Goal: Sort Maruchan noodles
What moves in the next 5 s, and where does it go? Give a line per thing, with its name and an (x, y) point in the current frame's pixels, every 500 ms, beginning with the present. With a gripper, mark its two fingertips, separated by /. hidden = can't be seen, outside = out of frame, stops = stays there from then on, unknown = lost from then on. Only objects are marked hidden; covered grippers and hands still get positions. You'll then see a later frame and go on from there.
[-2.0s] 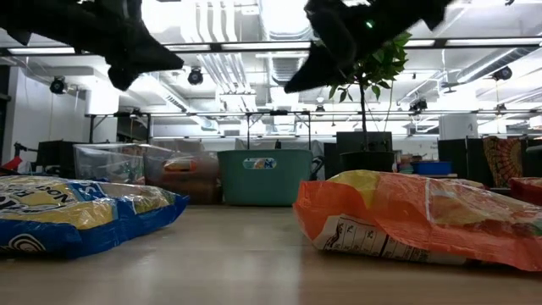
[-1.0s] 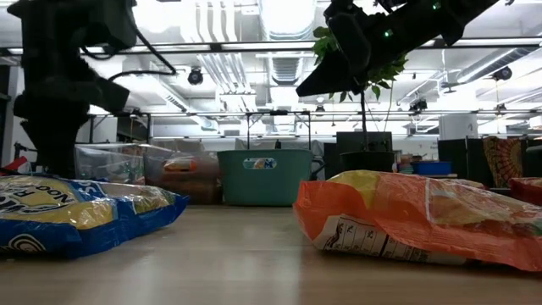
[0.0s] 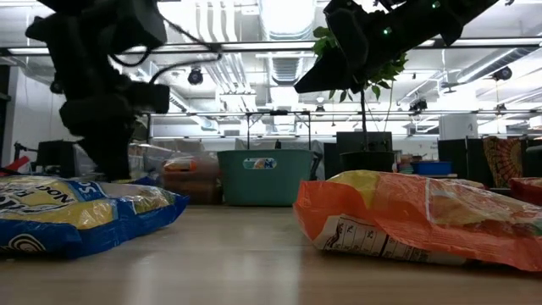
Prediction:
blue and yellow ramen packet: (117, 193) (163, 152) (193, 114) (203, 111) (217, 106) (243, 100) (262, 110) (258, 132) (257, 141) (259, 144) (261, 148)
robot's left gripper: (125, 192)/(125, 192) (174, 135)/(174, 135) (201, 90)/(201, 90) (213, 75)/(213, 75) (212, 70)/(212, 70) (172, 36)/(173, 37) (161, 52)/(162, 54) stops
robot's right gripper: (295, 87)/(295, 87) (283, 60)/(284, 60) (234, 74)/(245, 88) (210, 89)/(227, 104) (223, 102)/(224, 103) (251, 90)/(252, 91) (266, 109)/(267, 109) (264, 141)/(265, 140) (265, 142)/(266, 139) (260, 122)/(261, 120) (278, 138)/(278, 138)

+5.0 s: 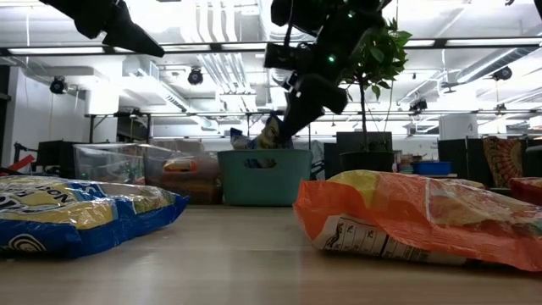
blue and yellow ramen packet: (261, 148) (263, 152) (265, 155) (267, 155) stops
robot's left gripper: (161, 51)/(162, 53) (162, 51)/(163, 53) (162, 52)/(163, 55) (162, 52)/(163, 55) (162, 52)/(163, 55) (164, 50)/(165, 52) (166, 48)/(166, 50) (166, 48)/(167, 50) (167, 49)/(169, 51) (171, 41)/(174, 41) (198, 28)/(200, 25)
robot's right gripper: (278, 138)/(278, 138) (283, 146)/(283, 145) (285, 147)/(285, 147) (285, 147)/(285, 145) (274, 101)/(276, 101) (296, 65)/(296, 68) (341, 79)/(341, 80) (419, 145)/(421, 145) (436, 183)/(438, 182) (376, 185)/(377, 186) (385, 142)/(386, 143)

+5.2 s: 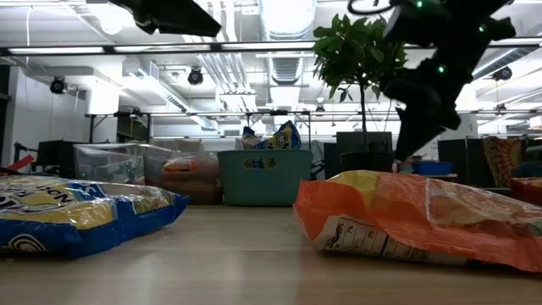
dark red ramen packet: hidden hidden hidden (373, 191) (368, 180) (373, 158) (342, 48) (292, 30) (269, 28) (252, 34) (248, 40)
robot's left gripper: (215, 31)/(217, 28) (236, 24)/(237, 21) (233, 33)/(233, 31) (233, 35)/(234, 33) (235, 36)/(235, 33) (240, 9)/(241, 6) outside outside (232, 26)/(243, 14) (238, 25)/(240, 14) (238, 25)/(238, 23)
robot's right gripper: (395, 157)/(397, 157) (398, 164)/(411, 170) (390, 160)/(397, 169) (377, 181)/(385, 186) (374, 204)/(377, 205) (380, 154)/(379, 155) (355, 36)/(355, 37) (311, 14)/(311, 15) (282, 4)/(281, 4) (253, 12)/(253, 12) (257, 18)/(256, 19)

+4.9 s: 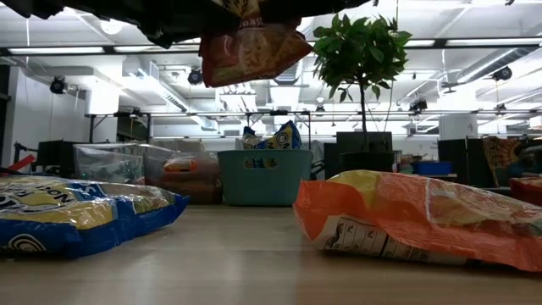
dark red ramen packet: (252, 39) (232, 45) (129, 154) (120, 165) (120, 165) (119, 167) (120, 158) (125, 133) (129, 109) (137, 116) (147, 143)
robot's left gripper: (238, 25)/(238, 23) (220, 32)/(221, 31) (154, 34)/(156, 35) (171, 67)/(172, 66) (141, 111)/(142, 114) (143, 133)/(141, 141) (132, 156)/(132, 162) (146, 129)/(146, 129) (141, 65)/(141, 65) (152, 108)/(153, 108) (168, 138)/(168, 138)
robot's right gripper: (256, 16)/(255, 17) (277, 10)/(279, 11) outside (306, 29)/(311, 29) (303, 21)/(307, 21) (302, 23)/(303, 24) (302, 24)/(304, 25) (304, 28)/(305, 28) stops

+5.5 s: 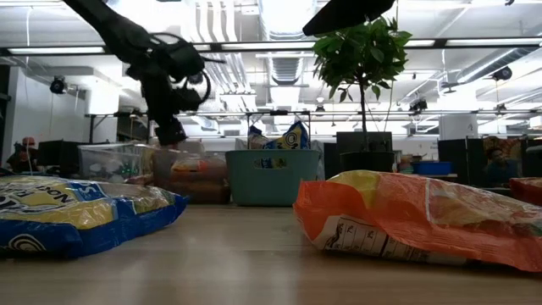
orange ramen packet: (423, 220) (423, 220) (423, 220) (421, 220) (319, 213) (252, 208) (252, 208) (252, 208) (248, 206) (245, 205) (241, 202)
blue and yellow ramen packet: (72, 215) (72, 215) (72, 215) (72, 215) (67, 215) (64, 214) (64, 214) (64, 214) (61, 213) stops
robot's left gripper: (168, 135)/(170, 143) (192, 113)/(197, 113) (186, 75)/(182, 63) (172, 42)/(164, 24) (196, 40)/(188, 19) (195, 82)/(187, 64) (198, 145)/(192, 134) (206, 188)/(203, 187) (198, 198)/(197, 199) stops
robot's right gripper: (303, 30)/(305, 30) (310, 35)/(312, 47) (364, 22)/(365, 68) outside (330, 197)/(330, 198) (270, 135)/(270, 135) (361, 165)/(361, 165) (350, 188)/(350, 188) (370, 170)/(377, 190) (323, 175)/(340, 212) (269, 153)/(285, 195)

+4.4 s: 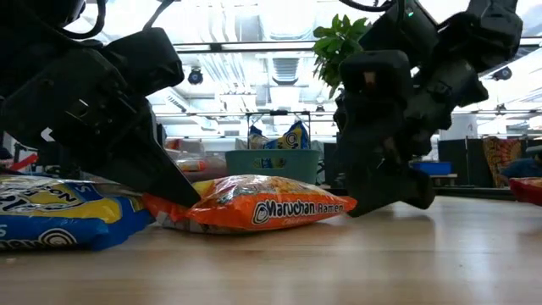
orange ramen packet: (246, 205) (244, 204) (230, 193) (222, 174) (216, 135) (198, 76) (207, 105) (209, 130) (207, 148) stops
robot's left gripper: (196, 201)/(196, 201) (197, 200)/(197, 201) (198, 199)/(198, 200) (198, 197)/(198, 197) (179, 98)/(177, 97) (168, 11)/(168, 10) (148, 12)/(150, 12) (143, 14)/(146, 14) stops
robot's right gripper: (332, 175)/(349, 212) (281, 162)/(297, 202) (232, 146)/(247, 188) (232, 156)/(235, 166) (232, 108)/(233, 111) (210, 39)/(211, 42) (213, 80)/(214, 81) (201, 126)/(202, 127) (212, 136)/(220, 139) (216, 103)/(223, 105) (202, 121)/(203, 121)

